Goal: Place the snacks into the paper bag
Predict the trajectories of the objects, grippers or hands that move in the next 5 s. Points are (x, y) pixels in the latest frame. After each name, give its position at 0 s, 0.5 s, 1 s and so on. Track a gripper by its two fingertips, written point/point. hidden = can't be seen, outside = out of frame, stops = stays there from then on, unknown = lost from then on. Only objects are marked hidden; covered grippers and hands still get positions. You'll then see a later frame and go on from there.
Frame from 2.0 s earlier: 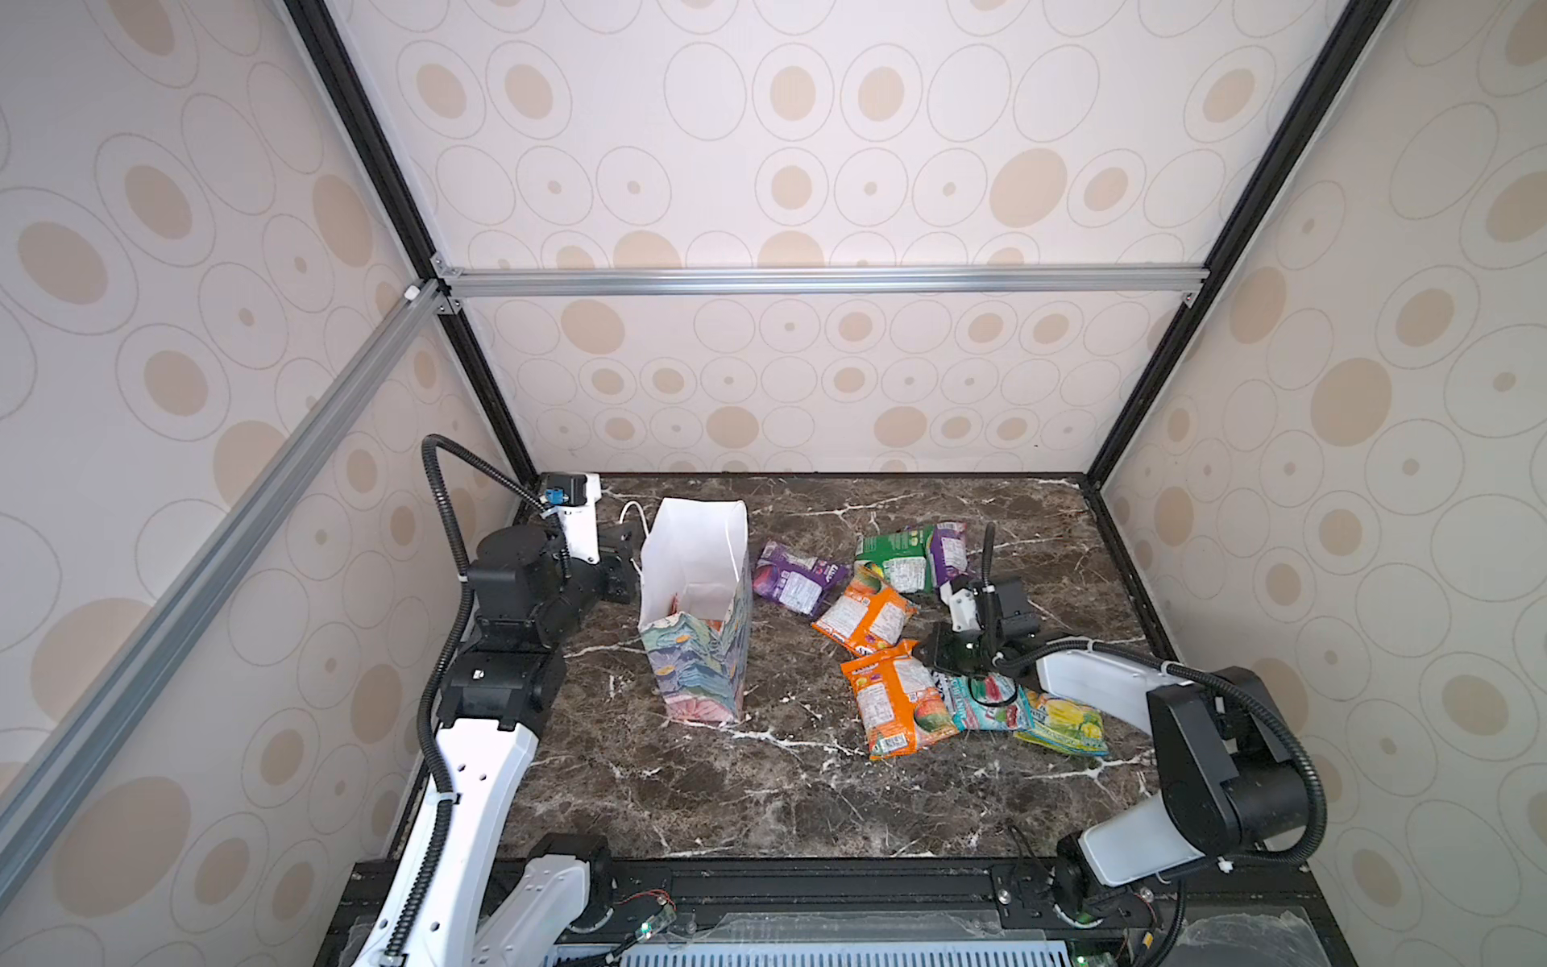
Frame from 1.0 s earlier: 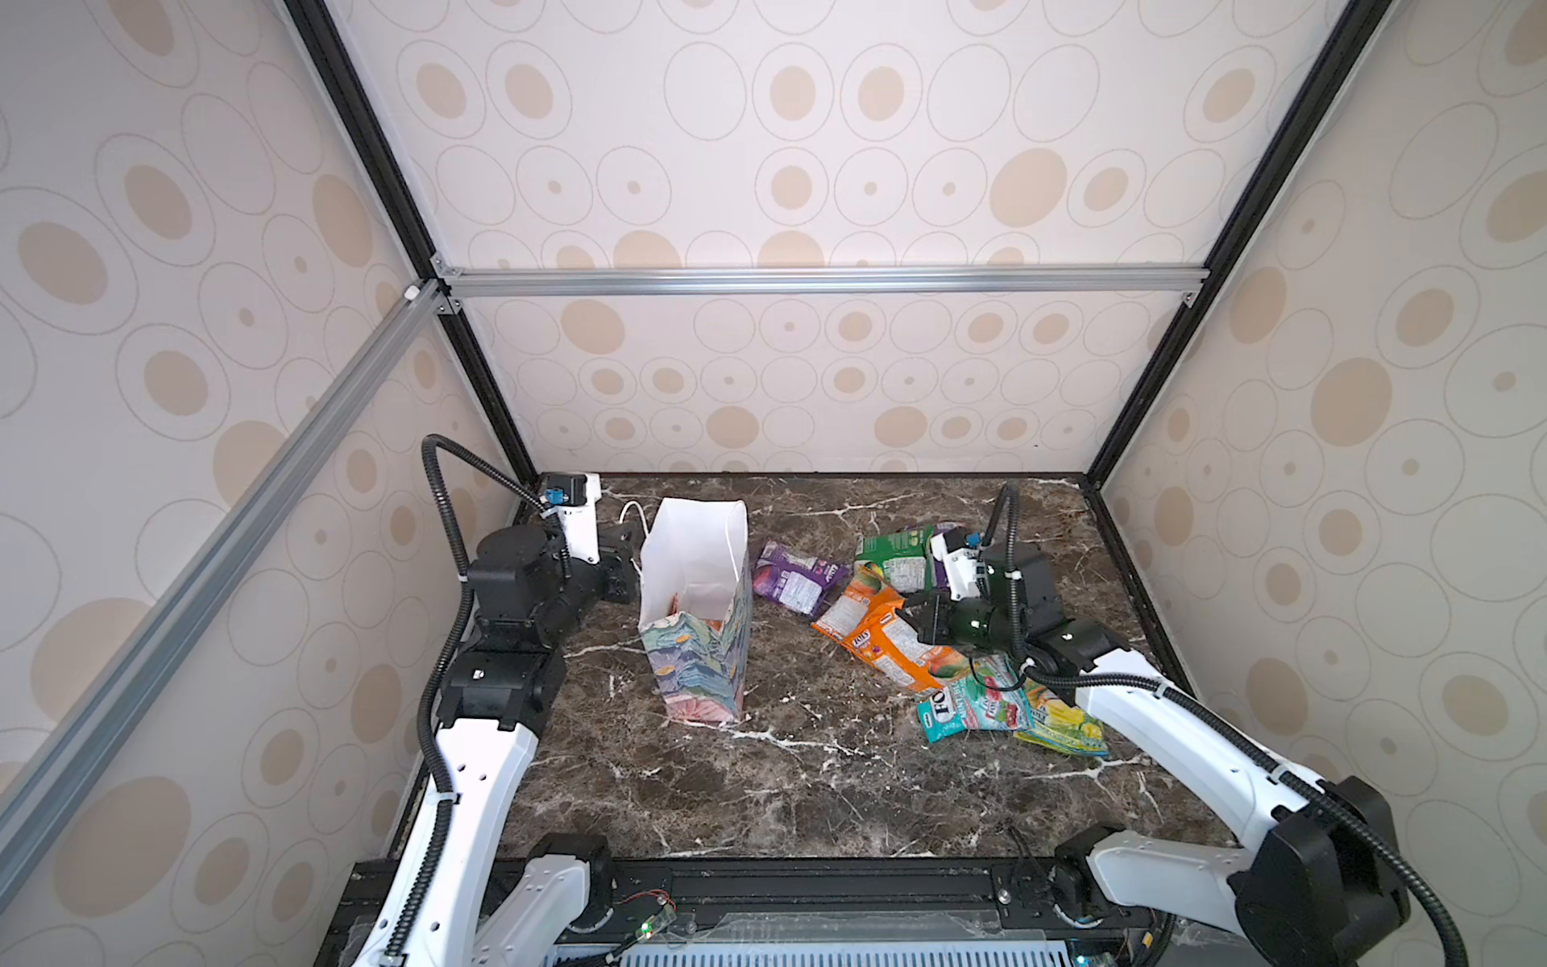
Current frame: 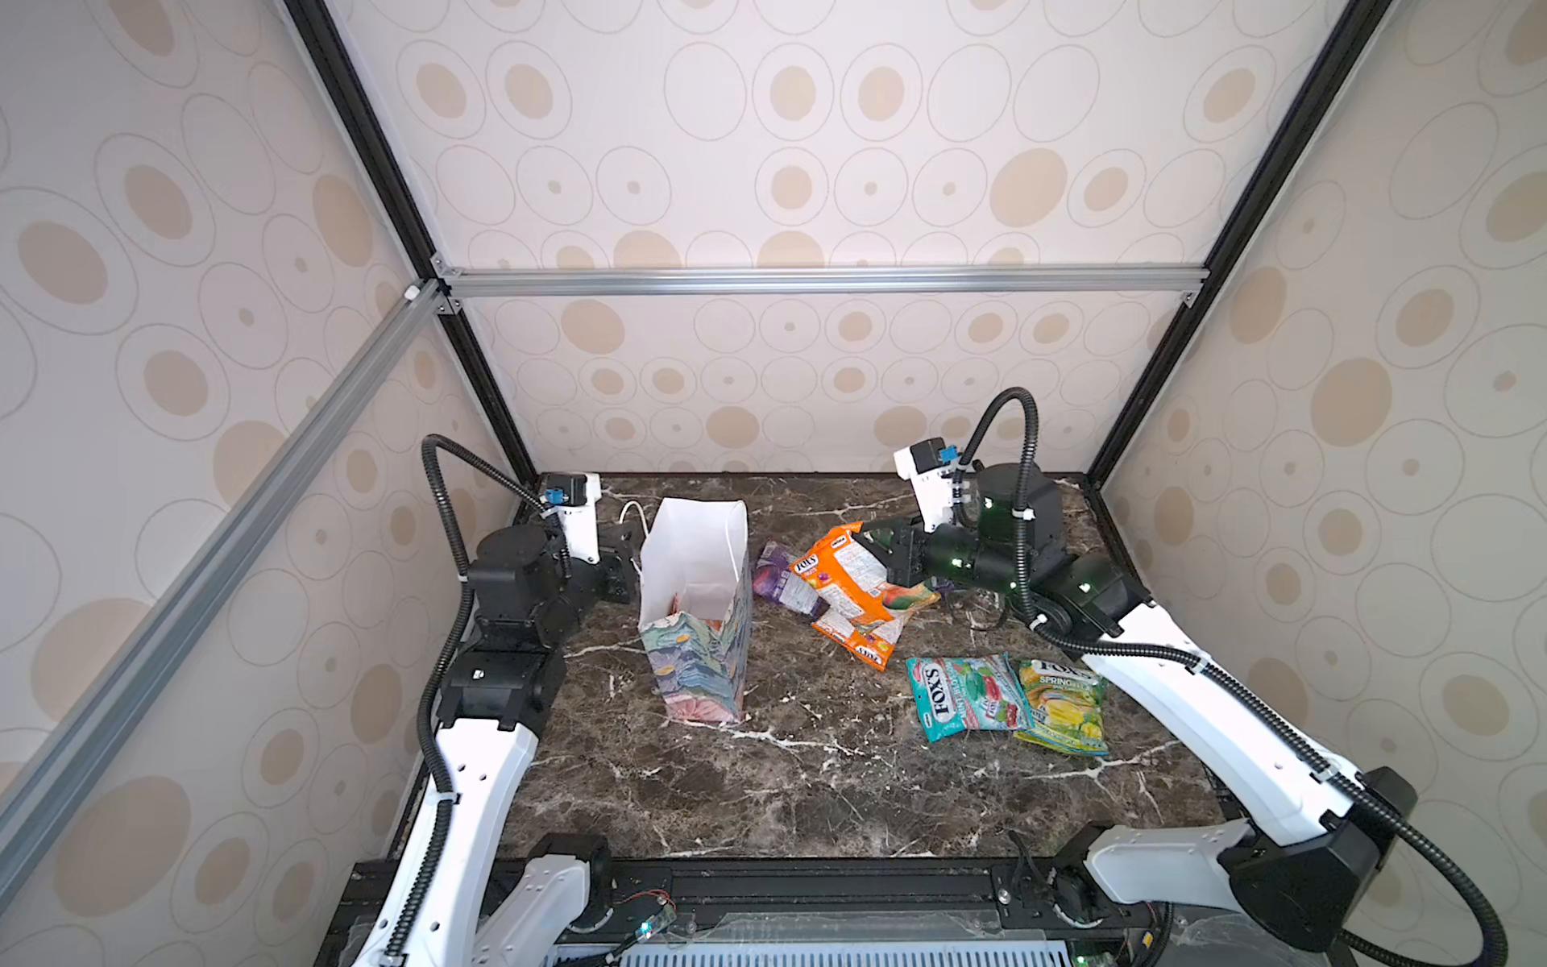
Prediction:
orange snack packet: (858, 575) (827, 568) (774, 557) (728, 536) (708, 482) (686, 465) (674, 458) (679, 464) (677, 459) (671, 450) (680, 469)
robot's right gripper: (854, 529)/(854, 529) (824, 520)/(824, 520) (791, 506)/(791, 506) (733, 475)/(733, 475) (709, 417)/(709, 417) (672, 398)/(672, 397) (665, 396)/(665, 396) (676, 407)/(676, 407) (669, 405)/(669, 405) (665, 393)/(665, 393) (671, 440)/(671, 440)

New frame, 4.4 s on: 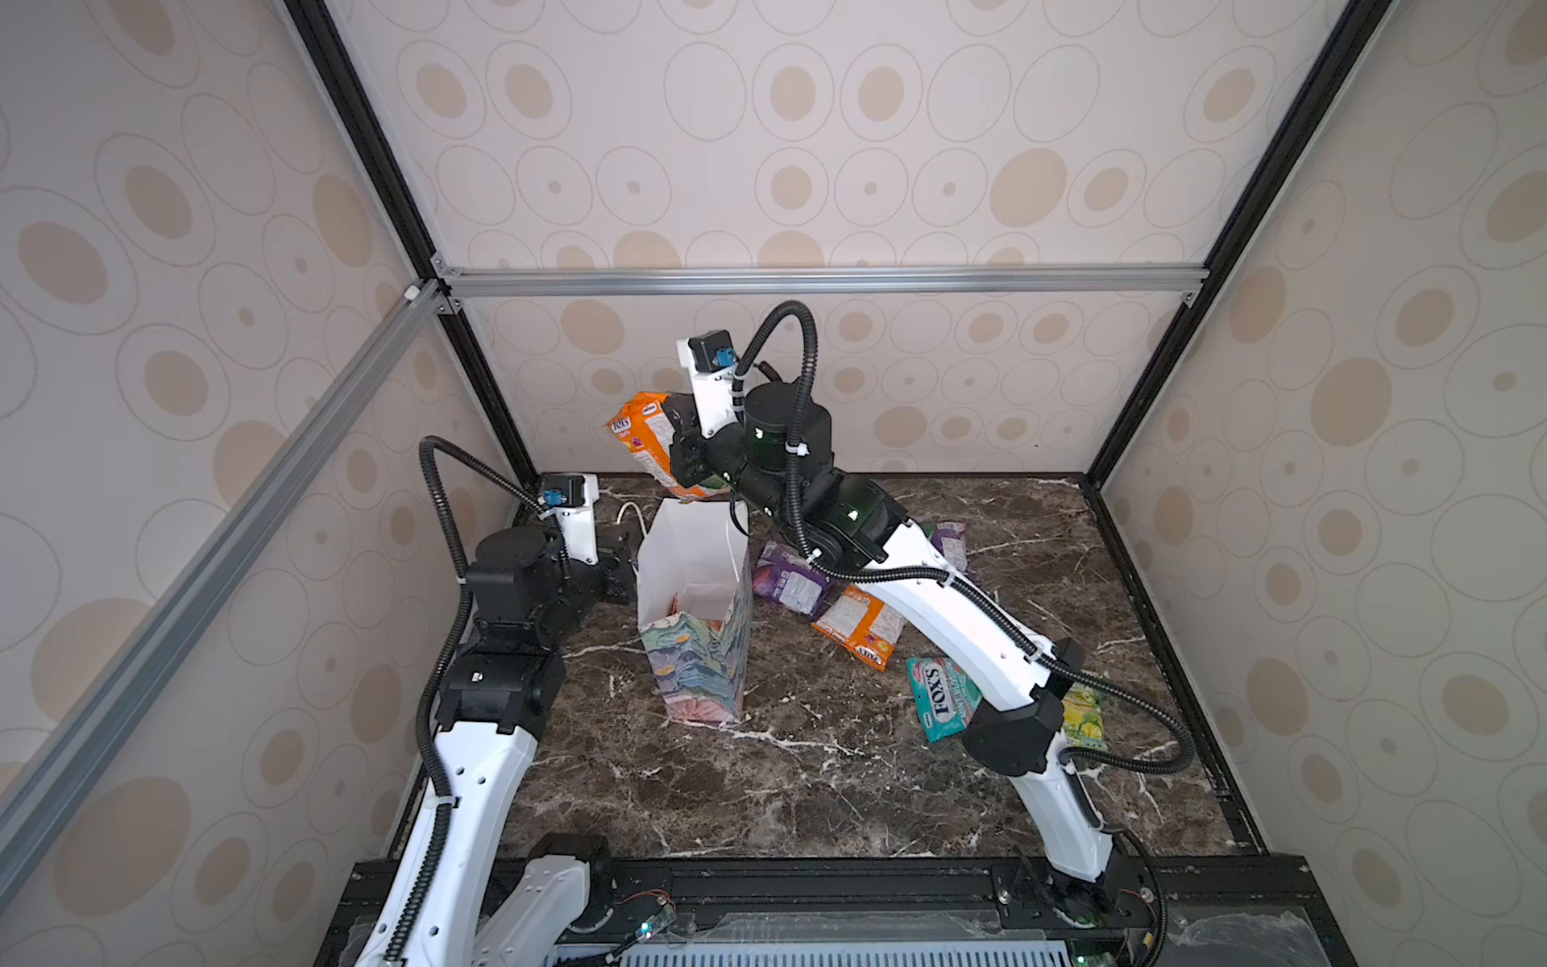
orange snack packet: (670, 447) (678, 467) (687, 486) (696, 503) (704, 515) (705, 555) (704, 588) (699, 600) (694, 612) stops
robot's right gripper: (665, 390)/(665, 390) (671, 432)/(671, 431) (674, 449)/(674, 449) (685, 448)/(685, 448) (690, 459)/(690, 459) (689, 478)/(690, 478) (686, 489)/(696, 480) (682, 494)/(696, 482) (712, 500)/(728, 483) (819, 558)/(838, 544) (872, 617)/(891, 608)

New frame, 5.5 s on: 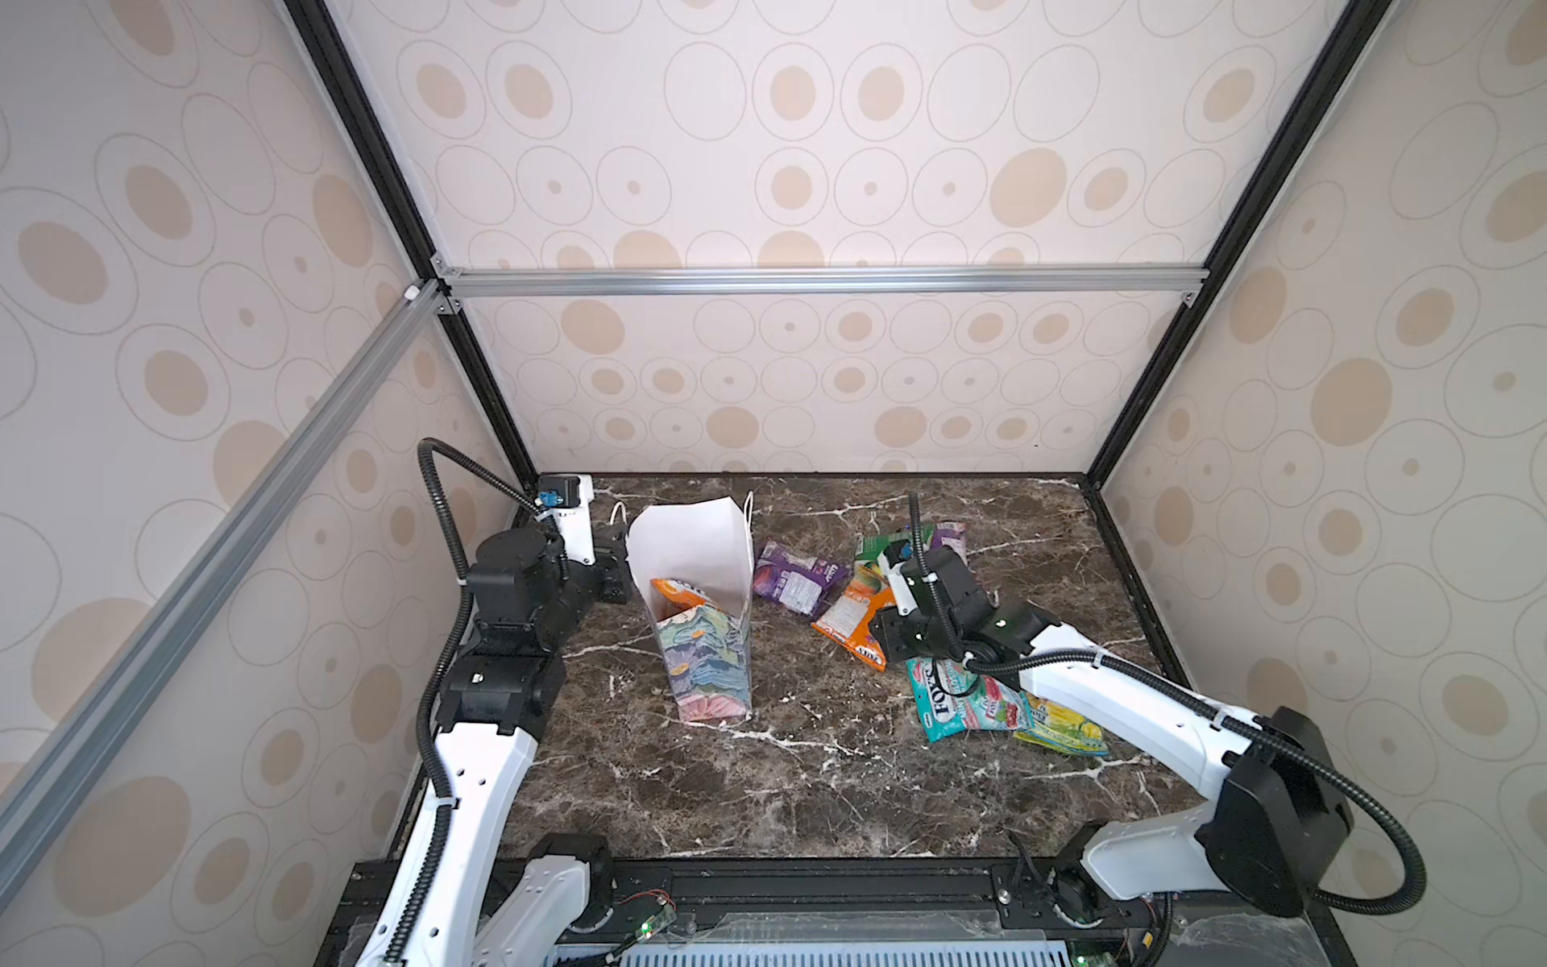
robot's right gripper: (865, 623)/(884, 618) (872, 651)/(895, 649) (865, 663)/(888, 663) (864, 656)/(886, 659) (866, 652)/(887, 657) (859, 646)/(876, 651) (868, 652)/(868, 652) (878, 658)/(878, 658) (892, 645)/(892, 645) (897, 634)/(897, 634) (895, 608)/(895, 608)

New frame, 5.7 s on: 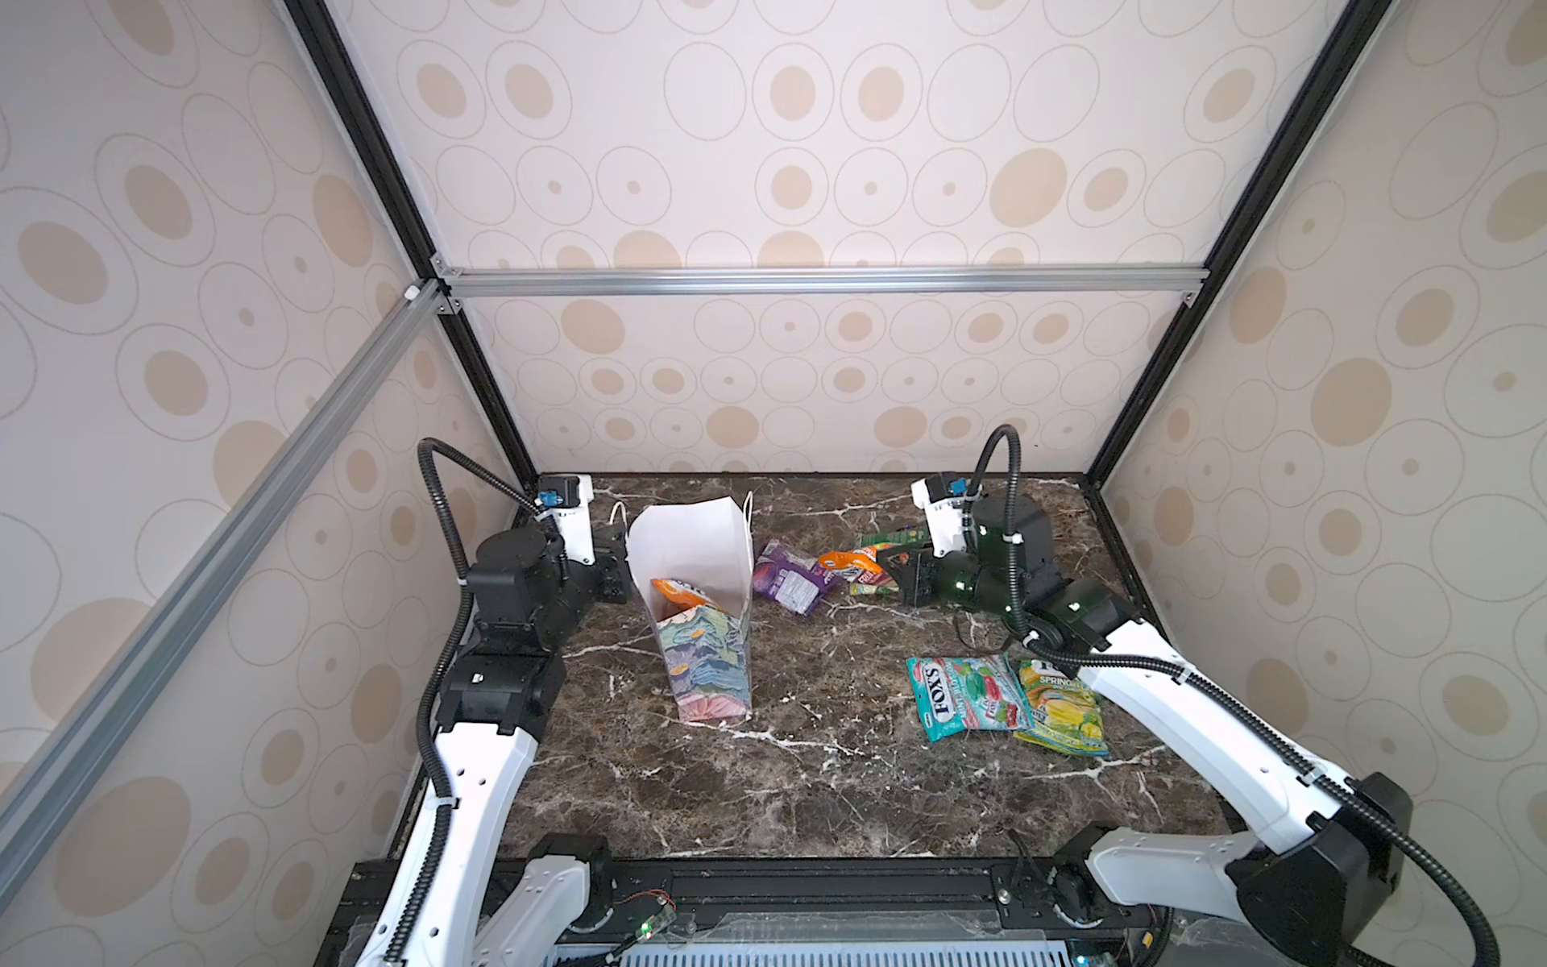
orange snack packet: (865, 568) (839, 530) (797, 499) (751, 470) (699, 467) (651, 494) (674, 495) (691, 517) (688, 537) (689, 562) (696, 587)
robot's right gripper: (878, 554)/(878, 554) (851, 513)/(851, 513) (820, 468)/(820, 468) (771, 436)/(771, 436) (693, 435)/(693, 435) (651, 464)/(651, 464) (672, 465)/(672, 465) (674, 486)/(674, 486) (658, 513)/(658, 513) (653, 541)/(653, 541) (652, 580)/(655, 576)

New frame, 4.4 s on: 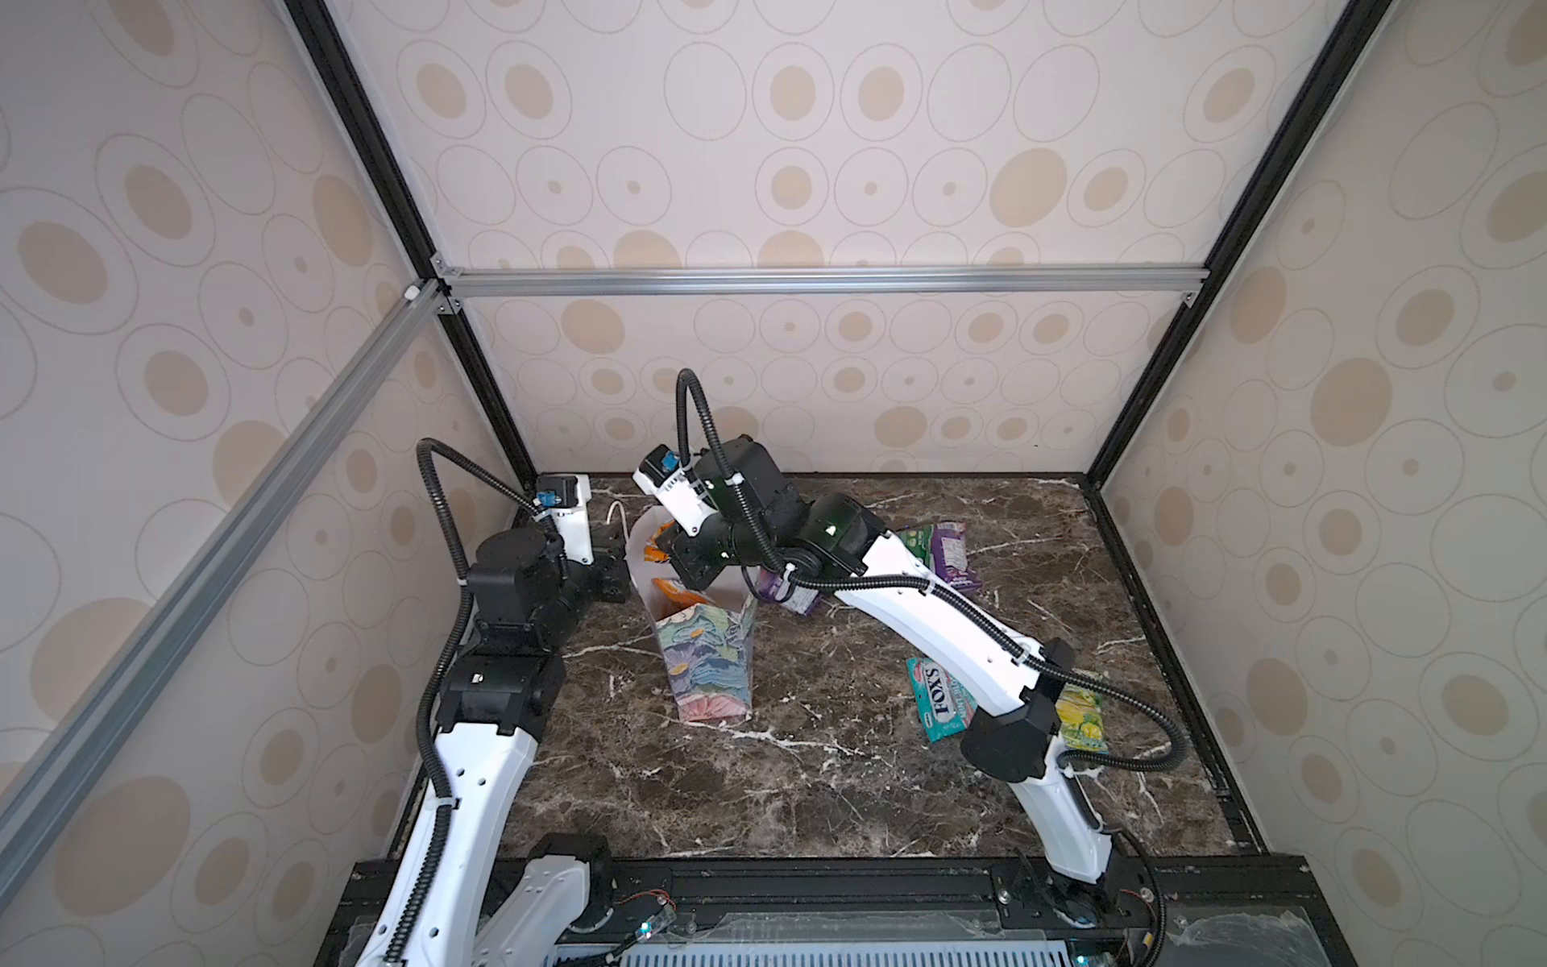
orange snack packet: (686, 554) (696, 587) hidden hidden hidden (724, 596) stops
robot's right gripper: (654, 535)/(654, 535) (654, 574)/(654, 573) (651, 584)/(657, 576) (648, 582)/(662, 563) (707, 533)/(739, 501) (729, 538)/(764, 507) (849, 560)/(882, 545) (856, 617)/(886, 610) (837, 620)/(865, 615) (822, 631)/(847, 630) (803, 615)/(826, 616)

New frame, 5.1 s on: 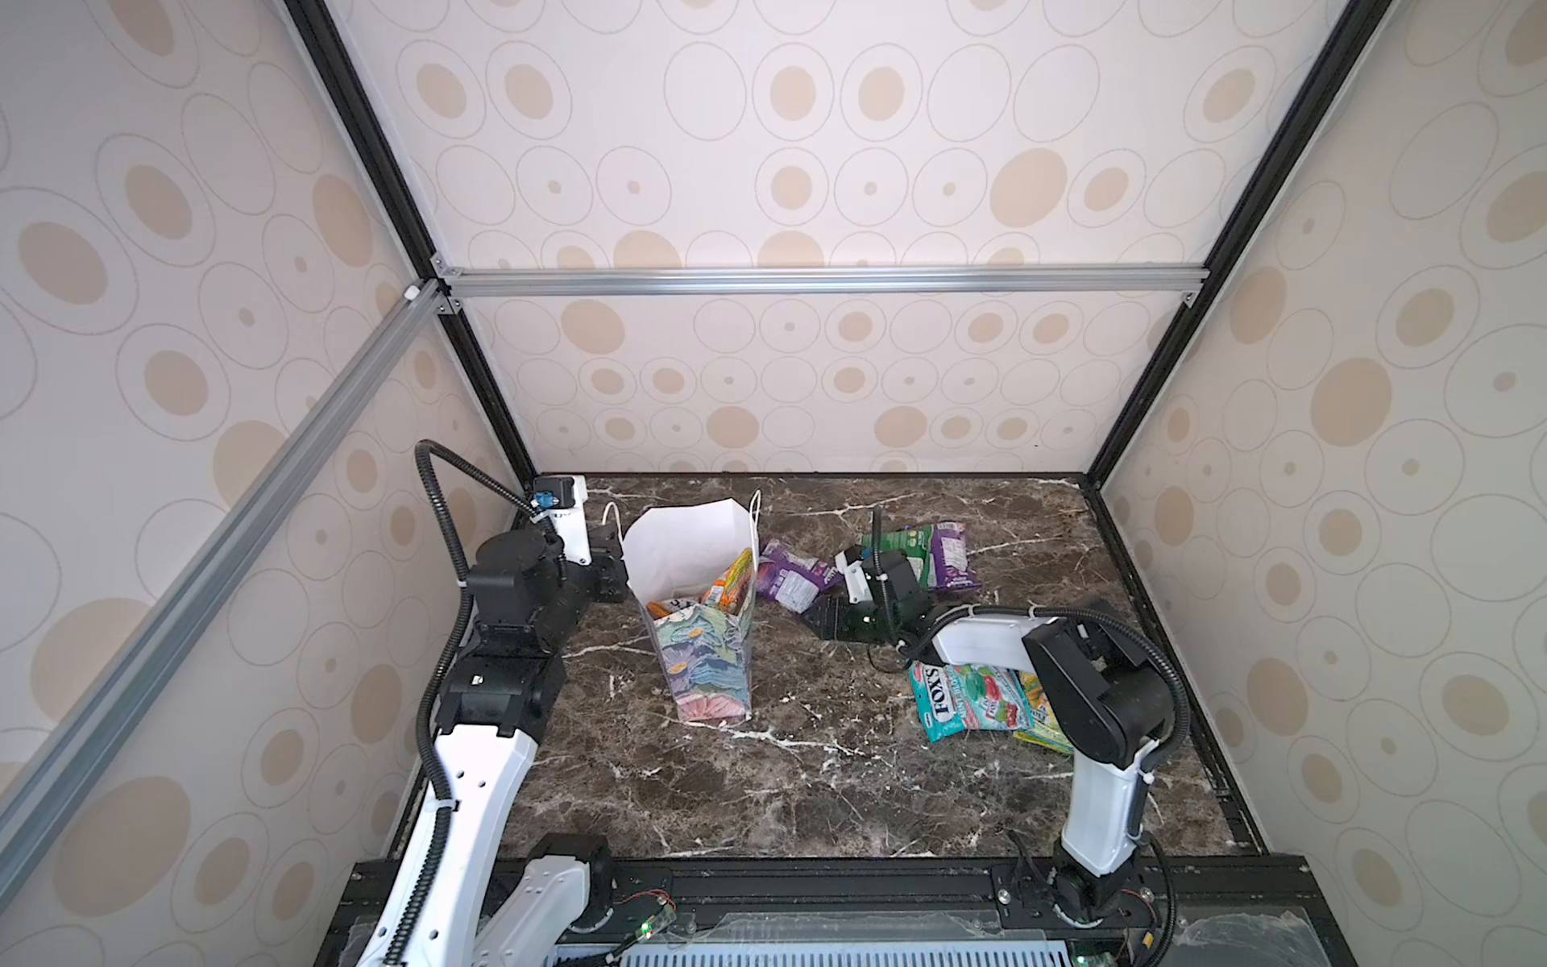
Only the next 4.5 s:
purple snack packet: (795, 578) (795, 578) (794, 578) (793, 578) (793, 578) (795, 580) (796, 581) (804, 582) (823, 581) (828, 596)
robot's right gripper: (802, 612)/(825, 614) (801, 610)/(822, 613) (803, 604)/(825, 609) (797, 596)/(819, 603) (799, 593)/(817, 599) (807, 599)/(816, 602) (816, 604)/(817, 604) (817, 595)/(817, 595) (818, 580)/(818, 580) (823, 569)/(823, 569)

